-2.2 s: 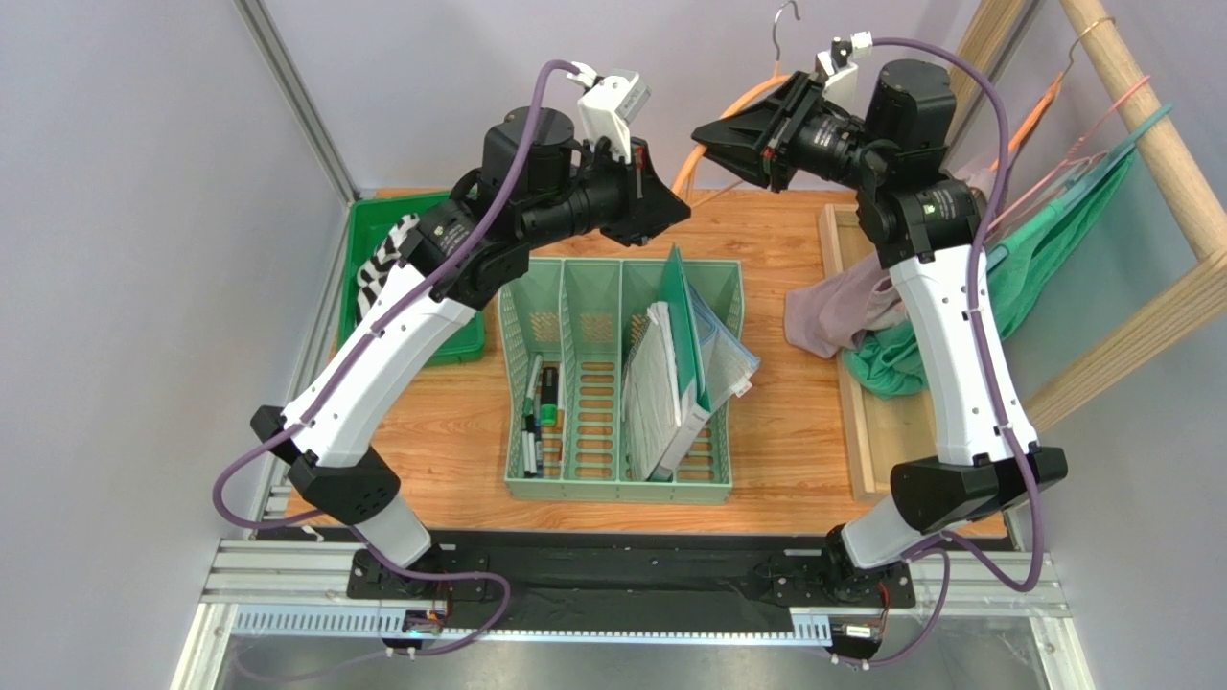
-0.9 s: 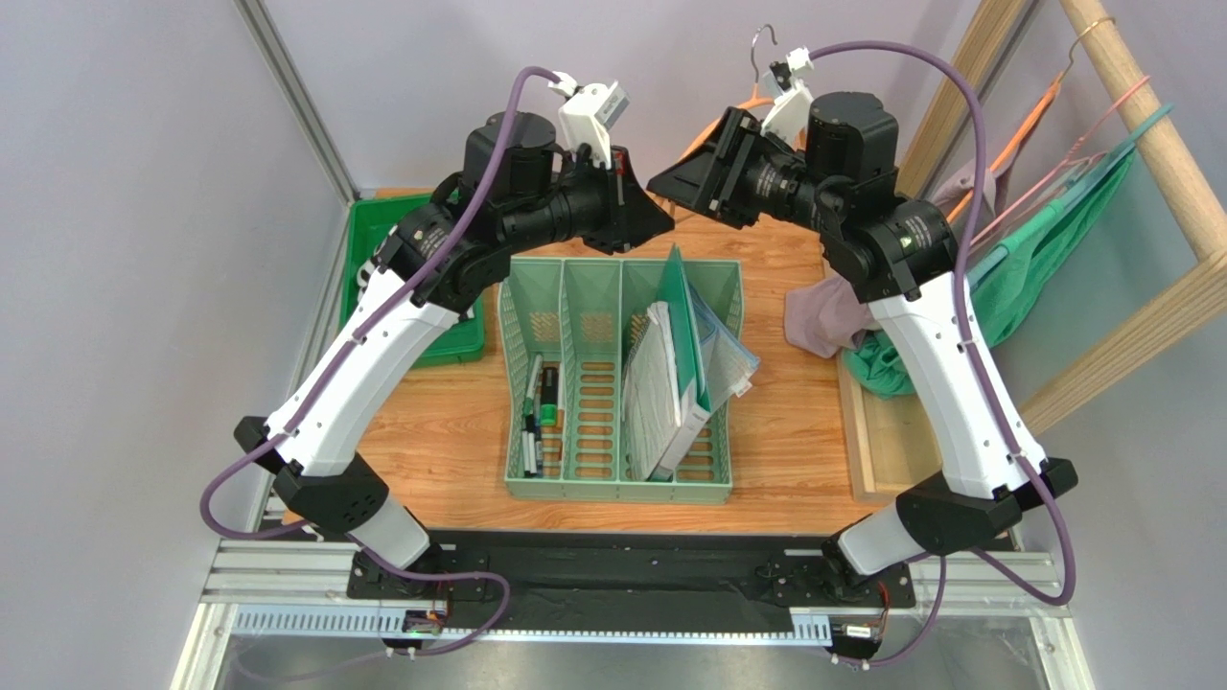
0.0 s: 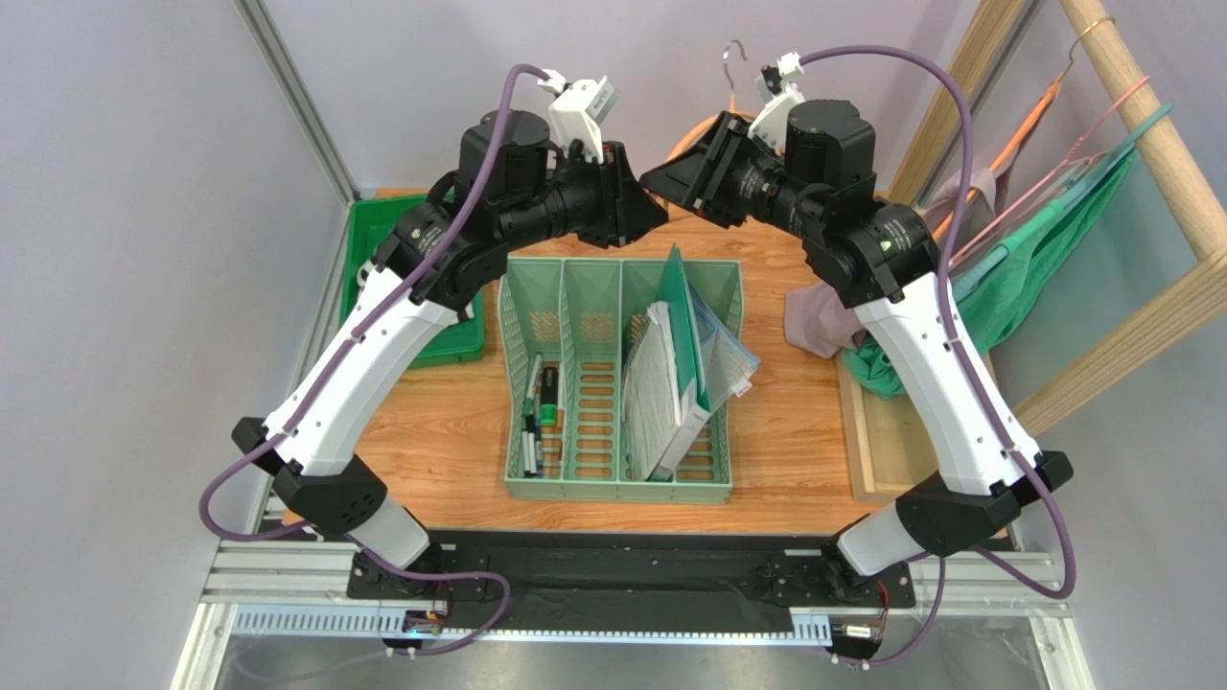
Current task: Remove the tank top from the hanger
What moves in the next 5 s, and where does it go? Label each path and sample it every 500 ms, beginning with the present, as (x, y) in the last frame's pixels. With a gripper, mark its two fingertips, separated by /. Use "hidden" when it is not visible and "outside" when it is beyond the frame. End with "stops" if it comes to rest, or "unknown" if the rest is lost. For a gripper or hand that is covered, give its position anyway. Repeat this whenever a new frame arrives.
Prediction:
orange hanger: (709, 172) (572, 241) (571, 249) (571, 249) (571, 249) (571, 249) (571, 249) (571, 249) (565, 243) (537, 216) (517, 203)
robot's left gripper: (659, 212)/(670, 214) (649, 201)/(666, 206) (574, 195)/(595, 195) (499, 194)/(517, 185) (520, 237)/(535, 227) (535, 251)/(554, 241) (536, 270)/(548, 264) (536, 265)/(544, 261) (533, 257)/(533, 257) (497, 187)/(497, 187) (471, 198)/(471, 198)
robot's right gripper: (648, 178)/(660, 186) (659, 182)/(659, 182) (672, 189)/(672, 189) (687, 217)/(687, 217) (696, 229)/(696, 229) (686, 240)/(686, 240) (692, 238)/(692, 238) (695, 251)/(695, 251) (708, 244)/(708, 244) (705, 246)/(705, 246) (695, 239)/(695, 239)

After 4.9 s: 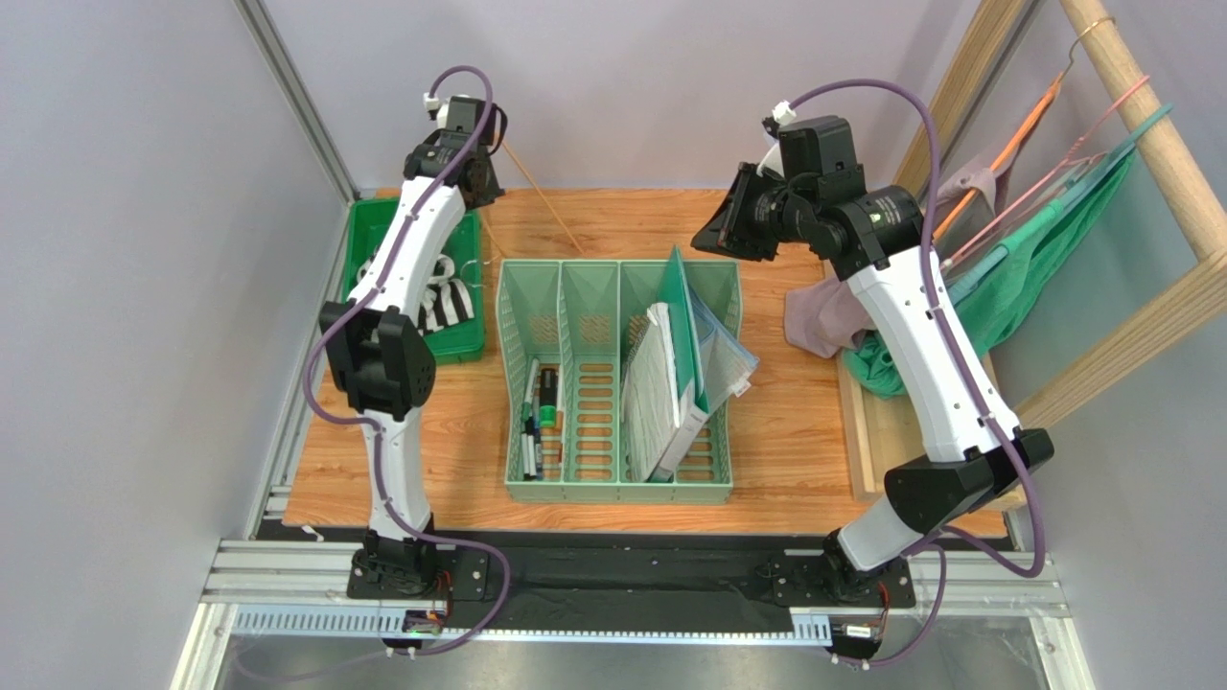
orange hanger: (521, 207) (496, 186) (448, 150) (445, 168) (426, 198) (484, 183) (614, 213) (658, 250) (648, 255) (634, 251) (610, 209)
robot's left gripper: (477, 197)/(477, 197) (439, 166)/(439, 166) (378, 120)/(378, 120) (371, 131)/(371, 131) (355, 171)/(356, 171) (383, 287)/(407, 277) (446, 309)/(422, 284) (467, 321)/(451, 276) (481, 329)/(469, 291) (483, 315)/(482, 314) (480, 296)/(480, 296)
robot's right gripper: (696, 240)/(696, 240) (686, 233)/(686, 233) (594, 153)/(618, 155) (459, 197)/(485, 164) (439, 191)/(439, 191) (509, 184)/(509, 184) (609, 192)/(609, 192) (652, 232)/(652, 232) (627, 259)/(627, 259) (624, 249)/(624, 249) (603, 283)/(630, 243)

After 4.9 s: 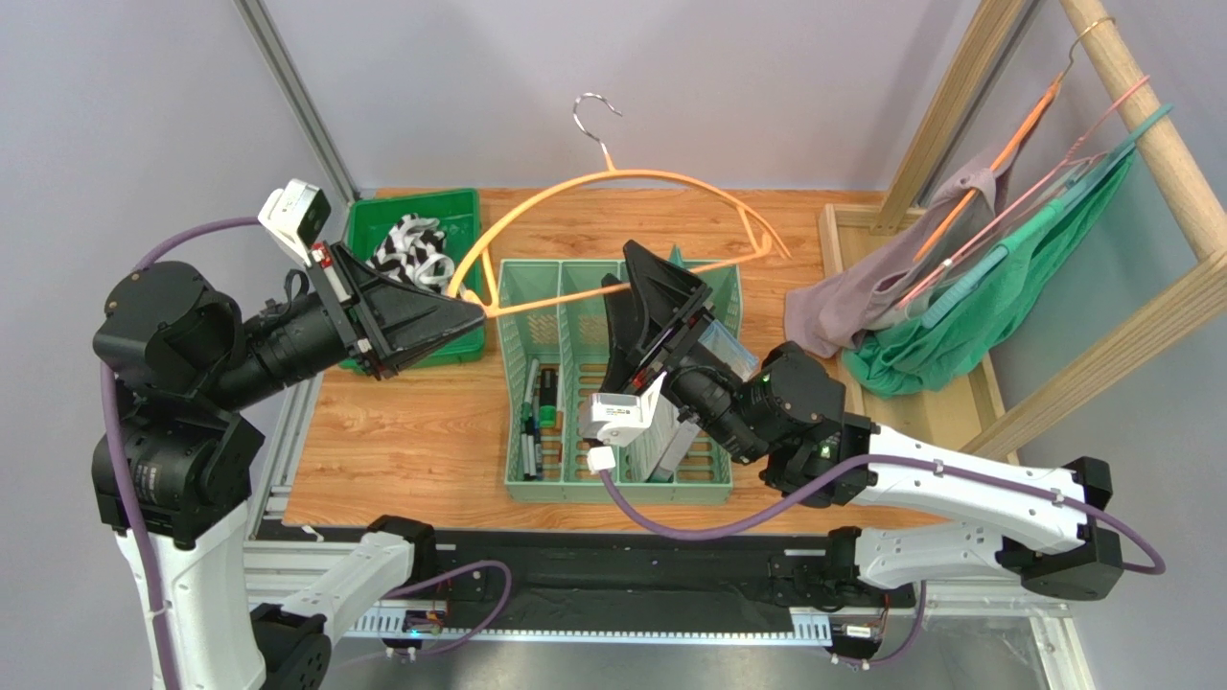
orange hanger: (613, 226) (601, 156) (588, 99) (576, 101) (575, 124) (572, 135) (575, 143) (573, 140) (558, 148) (602, 128) (746, 65)
robot's left gripper: (482, 305)/(482, 304) (461, 268)/(462, 268) (492, 203)/(492, 203) (489, 200)/(489, 200) (501, 210)/(501, 210) (497, 225)/(498, 225) (499, 231)/(499, 231) (500, 228)/(501, 228) (476, 221)/(499, 228) (465, 221)/(493, 229) (411, 262)/(437, 274)
robot's right gripper: (607, 282)/(627, 250) (620, 287)/(684, 237) (676, 113)/(699, 124) (487, 181)/(530, 193) (476, 166)/(514, 168) (468, 171)/(509, 169) (473, 176)/(501, 175) (480, 172)/(490, 173) (468, 180)/(477, 182) (494, 157)/(501, 157) (647, 60)/(656, 64)

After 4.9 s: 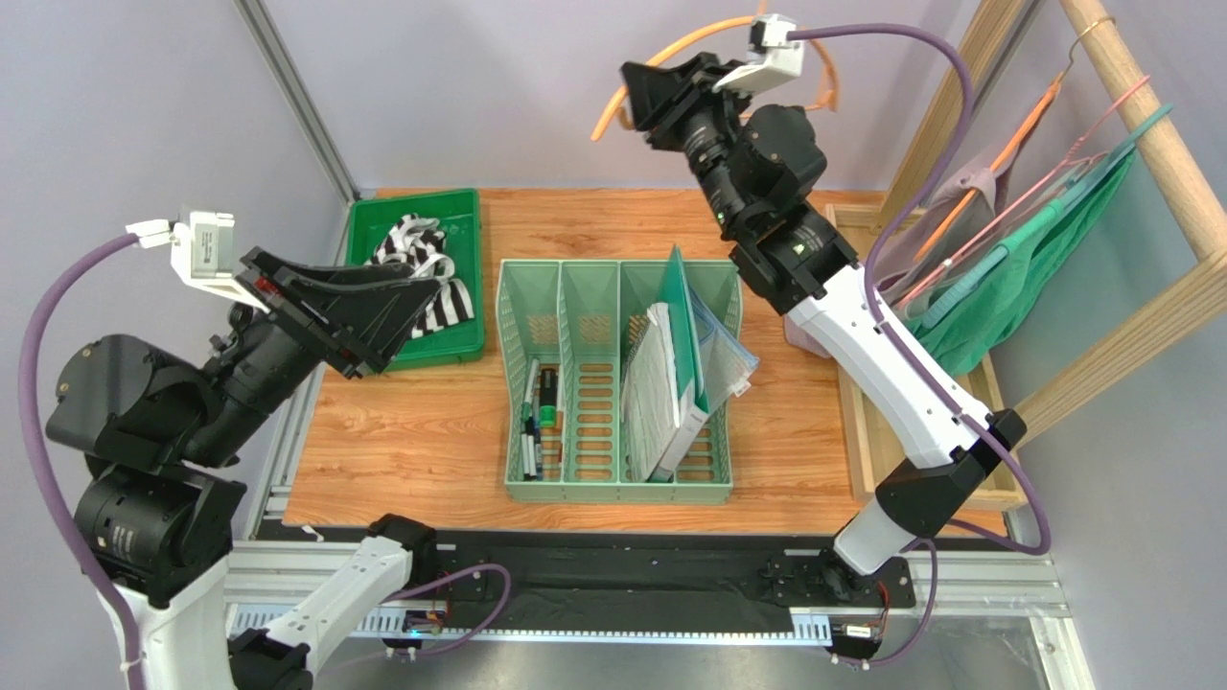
orange hanger: (725, 69) (869, 45) (935, 41) (958, 45) (955, 49) (942, 44) (952, 52) (962, 87) (964, 140) (960, 131) (939, 70)
robot's left gripper: (411, 260)/(438, 272) (446, 273)/(468, 279) (477, 252)/(499, 254) (489, 244)/(509, 245) (487, 245)/(507, 245) (488, 250)/(507, 250) (499, 266)/(516, 265) (502, 291)/(517, 290) (516, 278)/(531, 276) (521, 274)/(536, 272) (523, 270)/(538, 266)
robot's right gripper: (634, 66)/(644, 69) outside outside outside outside outside outside/(876, 24) (823, 89)/(860, 137) (833, 148)/(879, 187) (868, 109)/(882, 128) (846, 33)/(851, 43)

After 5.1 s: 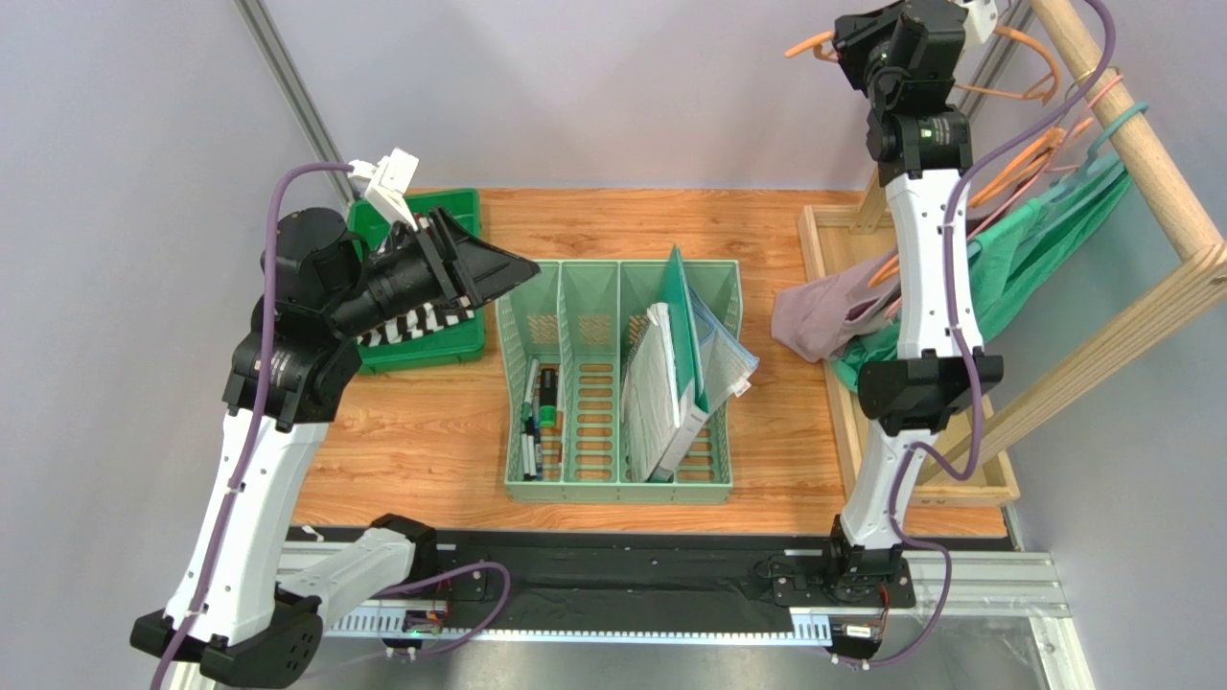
teal hanger: (1035, 222) (1035, 222) (1035, 222) (1035, 222) (1035, 222) (1035, 222) (1035, 222) (1042, 227) (1057, 239) (1064, 230) (1062, 216)
green tank top: (968, 301) (968, 301) (968, 301) (968, 301) (968, 301) (968, 301) (966, 305) (959, 315) (958, 328) (957, 341) (955, 349)
robot's left gripper: (522, 267)/(538, 264) (518, 265)/(534, 263) (509, 290)/(524, 289) (531, 295)/(544, 294) (571, 310)/(584, 314) (577, 329)/(590, 338) (580, 327)/(594, 335) (581, 327)/(595, 336) (584, 327)/(597, 334) (591, 315)/(604, 320) (592, 314)/(605, 318)
robot's right gripper: (845, 21)/(849, 31) (857, 1)/(869, 51) (890, 38)/(919, 99) (909, 136)/(955, 181) (958, 185)/(1009, 228) (960, 219)/(996, 252) (982, 236)/(1010, 264) (990, 249)/(992, 251) (1023, 240)/(1026, 243) (1044, 293)/(1048, 296) (1024, 217)/(1028, 219)

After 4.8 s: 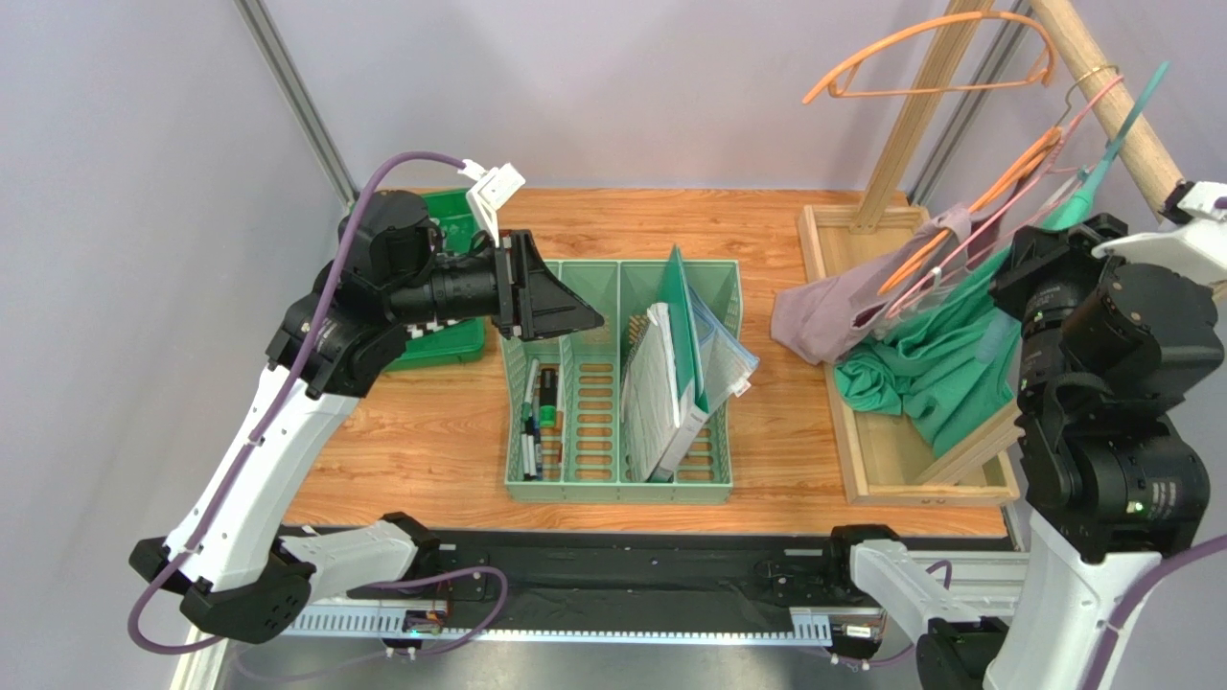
teal hanger: (1066, 222) (1062, 234) (1061, 310) (991, 353) (880, 371) (856, 338) (837, 326) (823, 326) (819, 324) (817, 320) (810, 301)
green tank top: (957, 349) (954, 358) (951, 391) (923, 423) (882, 441) (870, 429) (849, 426) (841, 426) (838, 426) (835, 425) (830, 417)
robot's left gripper: (592, 313)/(605, 318) (601, 308)/(614, 311) (610, 305)/(623, 307) (699, 357)/(707, 378) (792, 399)/(803, 439) (833, 375)/(853, 434) (801, 316)/(833, 364) (746, 200)/(789, 233) (822, 227)/(864, 257) (846, 225)/(849, 226) (844, 183)/(844, 183)
robot's right gripper: (1029, 229)/(1033, 232) (1022, 241)/(1025, 244) (1006, 354)/(1009, 356) (953, 441)/(956, 441) (889, 450)/(891, 449) (870, 395)/(871, 394) (840, 376)/(842, 376) (826, 374)/(827, 373) (818, 373)/(820, 371) (813, 370)/(815, 369) (808, 359)/(823, 354)

